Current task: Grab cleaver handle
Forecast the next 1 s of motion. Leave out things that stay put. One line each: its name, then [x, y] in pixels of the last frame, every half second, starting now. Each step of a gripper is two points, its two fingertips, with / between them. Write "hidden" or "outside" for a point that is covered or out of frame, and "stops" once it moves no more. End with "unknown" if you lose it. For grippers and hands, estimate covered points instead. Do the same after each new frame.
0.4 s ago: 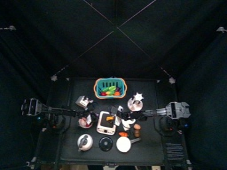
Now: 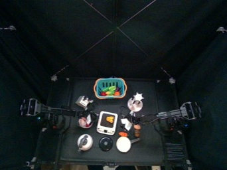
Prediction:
right gripper: [122, 114]/[120, 121] [129, 117]/[126, 123] [128, 117]/[124, 122]

